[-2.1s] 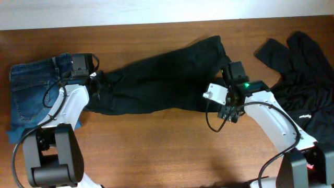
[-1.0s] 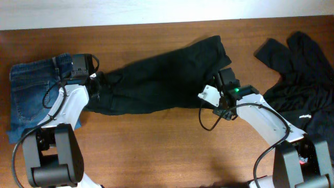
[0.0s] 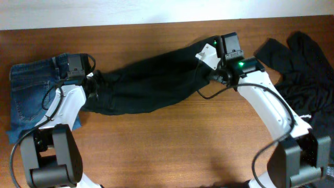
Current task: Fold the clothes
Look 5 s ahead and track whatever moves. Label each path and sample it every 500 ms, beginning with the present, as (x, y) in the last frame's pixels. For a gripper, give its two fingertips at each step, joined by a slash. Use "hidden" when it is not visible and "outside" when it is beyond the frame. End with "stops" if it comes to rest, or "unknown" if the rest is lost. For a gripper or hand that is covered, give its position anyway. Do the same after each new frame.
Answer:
robot's left gripper: (98, 83)/(100, 82) (95, 75)/(97, 74) (94, 75)/(95, 74) (94, 76)/(95, 75) (94, 77)/(95, 76) (94, 77)/(95, 76) (94, 77)/(95, 76) (93, 76)/(95, 75) (88, 72)/(91, 69) (87, 81)/(105, 67) (121, 78)/(121, 78)
robot's right gripper: (222, 64)/(222, 64) (220, 57)/(220, 57) (202, 56)/(216, 39) (212, 38)/(235, 27) (226, 49)/(251, 45) (222, 62)/(237, 61) (228, 60)/(229, 60) (228, 46)/(229, 46) (219, 49)/(229, 52) (218, 50)/(228, 53) (218, 51)/(228, 55)

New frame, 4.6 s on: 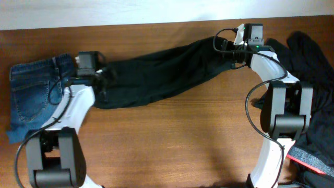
black trousers: (160, 75) (159, 75) (158, 76) (157, 77) (157, 81) (157, 82) (162, 85) (171, 92) (173, 94) stops
robot's left gripper: (95, 82)/(113, 71) (123, 76)/(123, 76) (106, 64)/(110, 62) (96, 74)/(99, 71) (96, 88)/(97, 87) (96, 88)/(97, 87) (97, 87)/(98, 86) (102, 83)/(103, 82) (99, 69)/(101, 67) (113, 64)/(114, 63) (129, 78)/(130, 78)
robot's right gripper: (218, 50)/(228, 53) (218, 52)/(228, 55) (218, 54)/(228, 57) (218, 56)/(228, 60) (213, 57)/(231, 61) (211, 62)/(229, 65) (224, 71)/(225, 71) (243, 91)/(244, 92) (245, 92)/(254, 98) (256, 76)/(275, 84) (233, 75)/(249, 74)

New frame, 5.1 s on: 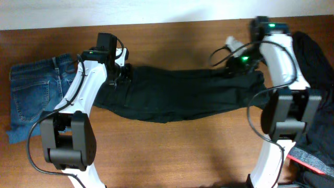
black trousers: (174, 93) (174, 93) (174, 93) (174, 93) (174, 93) (174, 93) (174, 93) (183, 92) (181, 89) (176, 88) (167, 91)
robot's left gripper: (129, 78)/(129, 78) (129, 97)/(129, 97) (129, 103)/(129, 102) (127, 98)/(127, 98) (124, 97)/(124, 97) (124, 97)/(124, 97) (124, 97)/(124, 97) (120, 83)/(120, 83) (109, 79)/(109, 79) (88, 80)/(88, 80) (89, 80)/(89, 80)
robot's right gripper: (225, 77)/(231, 75) (194, 92)/(198, 88) (189, 70)/(200, 63) (202, 62)/(222, 55) (251, 79)/(271, 82) (245, 92)/(261, 95) (245, 90)/(246, 90) (263, 80)/(264, 80) (254, 67)/(255, 67) (190, 67)/(192, 67) (162, 71)/(173, 70)

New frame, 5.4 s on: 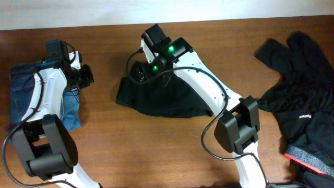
black trousers: (166, 91) (166, 91) (166, 91) (166, 91) (155, 96) (148, 99) (148, 99) (148, 99) (148, 99) (146, 99) (139, 97)
robot's left gripper: (89, 80)/(89, 80) (89, 80)/(89, 80) (89, 80)/(89, 80) (89, 80)/(89, 80) (89, 80)/(89, 80) (88, 80)/(88, 80) (87, 81)/(87, 81) (93, 81)/(97, 79) (149, 73)/(151, 74) (158, 83)/(160, 83) (133, 95)/(138, 95)
robot's right gripper: (140, 80)/(159, 73) (161, 77)/(182, 72) (150, 88)/(168, 81) (157, 87)/(161, 86) (140, 94)/(144, 91) (133, 94)/(135, 93) (118, 93)/(121, 90) (145, 82)/(148, 80) (196, 68)/(202, 67) (208, 75)/(213, 74) (206, 77)/(211, 77)

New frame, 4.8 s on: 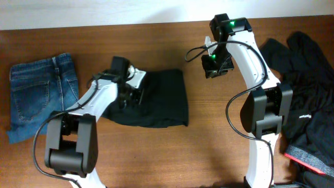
black trousers: (143, 99) (133, 95) (133, 95) (133, 95) (133, 95) (133, 95) (133, 95) (133, 95) (133, 95) (145, 95) (153, 95)
robot's left gripper: (144, 98)/(146, 99) (132, 93)/(140, 94) (126, 85)/(131, 84) (125, 115)/(131, 111) (132, 116)/(137, 112) (138, 92)/(143, 91) (116, 57)/(130, 58) (103, 54)/(116, 55) (103, 68)/(115, 68) (119, 98)/(125, 97) (120, 92)/(126, 91)
robot's right gripper: (206, 77)/(211, 77) (206, 77)/(211, 77) (202, 77)/(208, 76) (198, 77)/(210, 72) (197, 78)/(210, 71) (192, 80)/(206, 74) (180, 83)/(193, 83) (154, 110)/(162, 106) (147, 122)/(157, 116) (176, 88)/(189, 84) (183, 89)/(197, 85)

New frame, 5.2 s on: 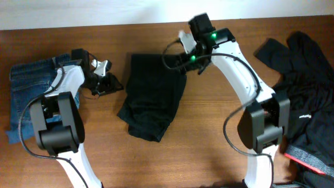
black trousers: (153, 95) (152, 97) (154, 102) (156, 106) (156, 106) (155, 111) (153, 118) (152, 129) stops
robot's left gripper: (117, 89)/(123, 87) (118, 85)/(126, 82) (118, 85)/(126, 81) (118, 84)/(126, 81) (118, 84)/(126, 81) (118, 84)/(126, 81) (118, 84)/(126, 81) (118, 84)/(126, 81) (119, 87)/(126, 83) (121, 101)/(129, 94) (126, 99)/(133, 92)
robot's right gripper: (174, 70)/(189, 64) (157, 99)/(171, 91) (158, 111)/(172, 100) (162, 122)/(172, 106) (154, 122)/(162, 105) (159, 114)/(160, 114) (149, 99)/(150, 98) (150, 138)/(151, 137) (157, 150)/(160, 142) (154, 151)/(158, 137) (151, 150)/(157, 134)

